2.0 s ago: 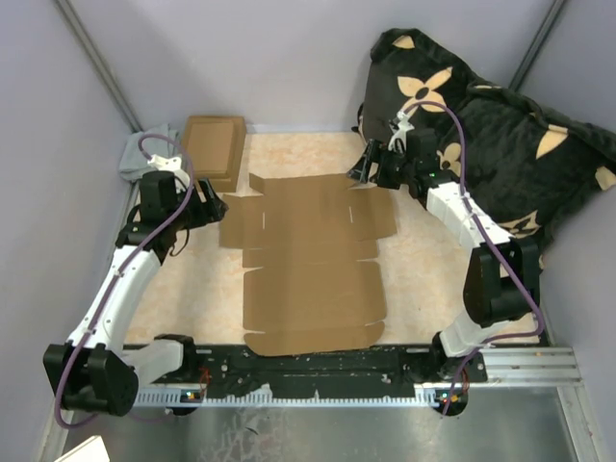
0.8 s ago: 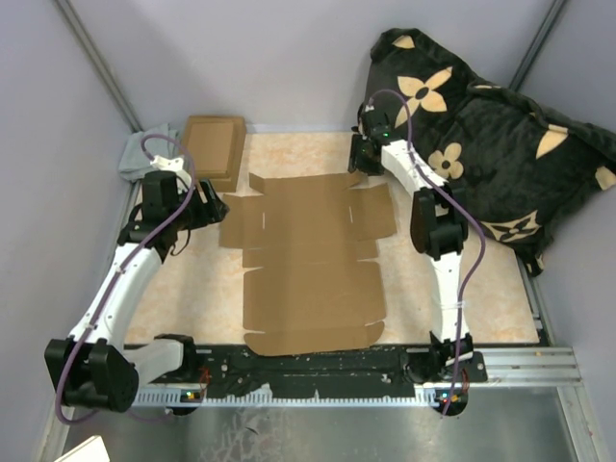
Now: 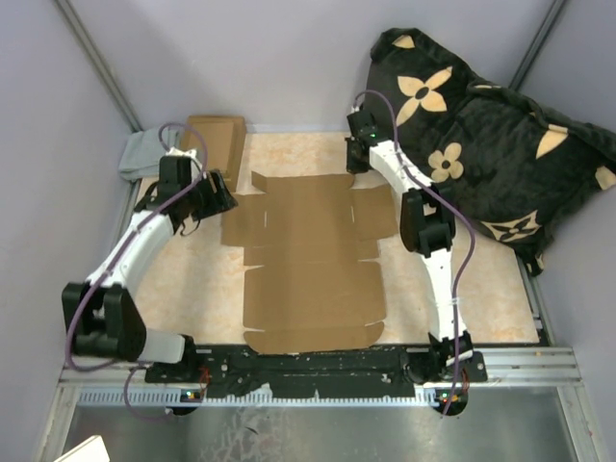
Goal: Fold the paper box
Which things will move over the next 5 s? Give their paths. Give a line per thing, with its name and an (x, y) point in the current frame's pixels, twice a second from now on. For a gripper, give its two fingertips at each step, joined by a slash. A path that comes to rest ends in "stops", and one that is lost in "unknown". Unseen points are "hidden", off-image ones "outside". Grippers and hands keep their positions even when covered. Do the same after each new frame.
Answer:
brown cardboard box blank: (311, 259) (310, 276) (310, 278) (310, 278) (311, 279) (313, 279) (313, 279) (318, 275) (323, 270) stops
robot's left gripper: (215, 210)/(235, 203) (239, 191)/(258, 185) (245, 200)/(263, 194) (255, 196)/(271, 191) (266, 196)/(283, 192) (271, 196)/(288, 192) (281, 197)/(297, 193) (276, 196)/(292, 191) (240, 194)/(261, 185) (241, 256)/(260, 247) (243, 252)/(261, 244)
robot's right gripper: (352, 173)/(352, 173) (356, 187)/(356, 187) (354, 189)/(354, 189) (353, 188)/(353, 188) (337, 187)/(345, 185) (332, 196)/(340, 194) (330, 201)/(339, 200) (331, 196)/(340, 195) (350, 189)/(371, 189) (375, 268)/(396, 272) (372, 260)/(390, 264)

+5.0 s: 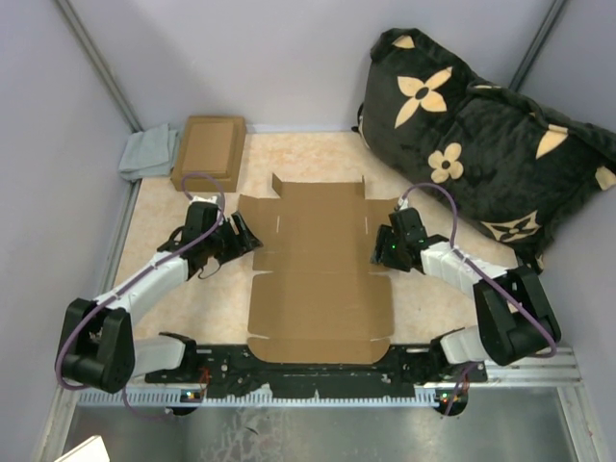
brown cardboard box blank: (321, 269) (317, 267) (321, 265) (320, 265) (318, 266) (312, 266) stops
robot's left gripper: (243, 252)/(261, 243) (241, 256)/(259, 247) (245, 259)/(262, 251) (253, 256)/(268, 249) (262, 249)/(275, 243) (274, 257)/(287, 251) (274, 258)/(288, 252) (273, 258)/(287, 252) (270, 250)/(285, 243) (259, 209)/(275, 203) (249, 174)/(265, 168)
robot's right gripper: (373, 260)/(389, 264) (381, 256)/(381, 256) (381, 250)/(381, 250) (379, 249)/(379, 249) (376, 250)/(377, 250) (368, 255)/(375, 255) (350, 247)/(360, 247) (337, 253)/(347, 252) (334, 245)/(352, 243) (345, 232)/(365, 230) (357, 225)/(380, 224)

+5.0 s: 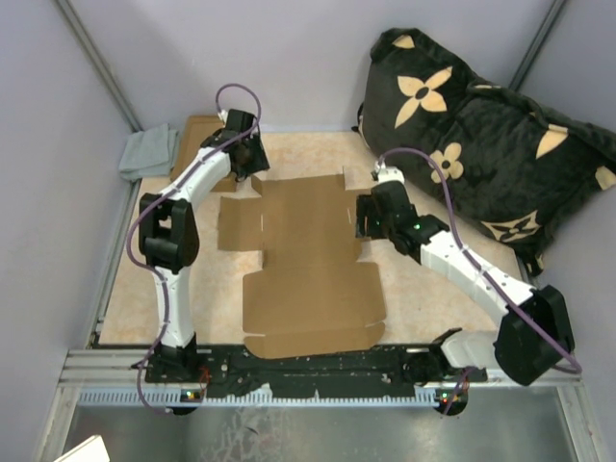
brown cardboard box blank: (309, 264) (309, 264) (310, 263) (312, 255) (319, 274) (316, 277) (318, 282) (321, 285) (322, 279) (330, 271) (330, 271)
robot's left gripper: (249, 174)/(265, 169) (249, 182)/(259, 180) (257, 181)/(257, 181) (257, 173)/(257, 173) (253, 201)/(253, 201) (251, 209)/(251, 209) (256, 216)/(256, 216) (252, 215)/(255, 217) (249, 204)/(255, 207) (261, 215)/(265, 217) (266, 216)/(271, 217)
robot's right gripper: (358, 225)/(380, 224) (359, 231)/(381, 230) (360, 233)/(383, 231) (359, 216)/(383, 213) (370, 214)/(395, 211) (367, 213)/(389, 210) (367, 213)/(381, 210) (372, 211)/(372, 211) (365, 202)/(365, 202) (371, 193)/(371, 193) (372, 195)/(372, 195)

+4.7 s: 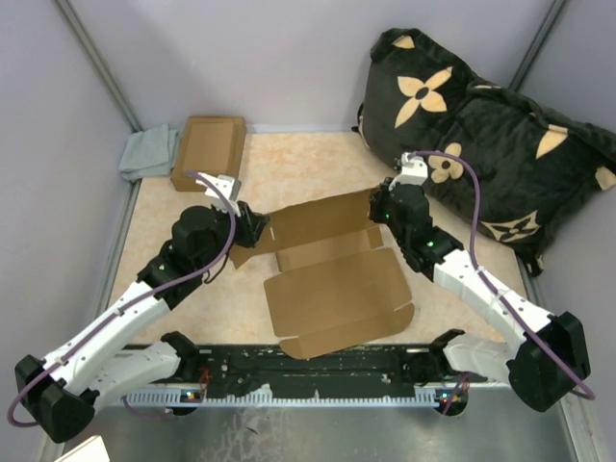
brown cardboard box blank: (330, 270) (330, 271) (329, 272) (328, 274) (320, 277) (312, 277) (305, 276) (300, 278) (299, 285) (301, 297) (299, 297)
robot's left gripper: (263, 215)/(267, 216) (263, 219)/(268, 219) (260, 227)/(271, 227) (264, 227)/(270, 227) (262, 222)/(262, 222) (247, 228)/(247, 228) (238, 231)/(238, 231) (240, 230)/(240, 230) (239, 236)/(239, 236) (239, 243)/(239, 243) (242, 245)/(242, 245)
robot's right gripper: (372, 195)/(372, 195) (372, 197)/(372, 197) (372, 201)/(372, 201) (371, 201)/(371, 201) (363, 209)/(378, 211) (374, 197)/(395, 198) (400, 202)/(412, 204) (372, 206)/(383, 204) (361, 229)/(373, 226) (352, 239)/(364, 234) (352, 254)/(364, 249)

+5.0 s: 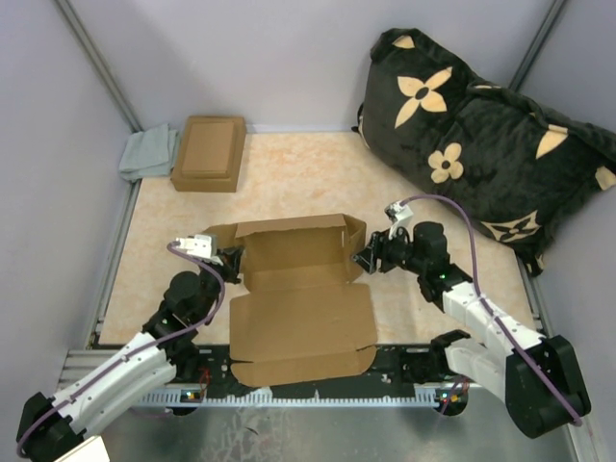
robot's right gripper: (352, 255)/(364, 249) (355, 259)/(370, 252) (350, 260)/(366, 252) (340, 264)/(352, 253) (343, 253)/(358, 244) (342, 254)/(358, 243) (343, 255)/(358, 245) (343, 256)/(360, 245) (344, 234)/(363, 222) (336, 212)/(353, 204) (343, 221)/(357, 215)

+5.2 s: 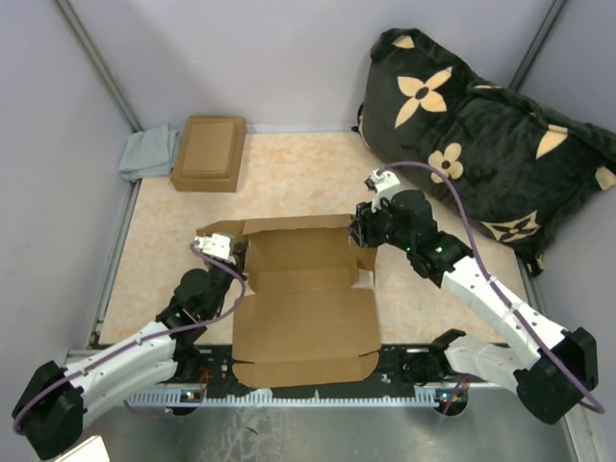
brown cardboard box blank: (302, 296) (302, 296) (302, 280) (293, 262) (293, 264) (293, 265) (295, 265) (296, 267) (300, 269) (302, 263) (301, 255)
robot's left gripper: (247, 241)/(247, 241) (248, 240)/(248, 240) (249, 227)/(249, 227) (245, 211)/(245, 211) (236, 225)/(236, 225) (239, 227)/(239, 227) (242, 226)/(242, 226) (245, 228)/(245, 228) (245, 228)/(245, 228) (240, 227)/(249, 229) (204, 218)/(230, 214)
robot's right gripper: (347, 228)/(357, 224) (350, 229)/(354, 227) (352, 211)/(352, 211) (340, 201)/(344, 200) (342, 205)/(363, 196) (371, 208)/(391, 206) (349, 220)/(364, 211) (336, 227)/(351, 216) (343, 215)/(343, 215) (347, 214)/(348, 214) (364, 218)/(364, 218)

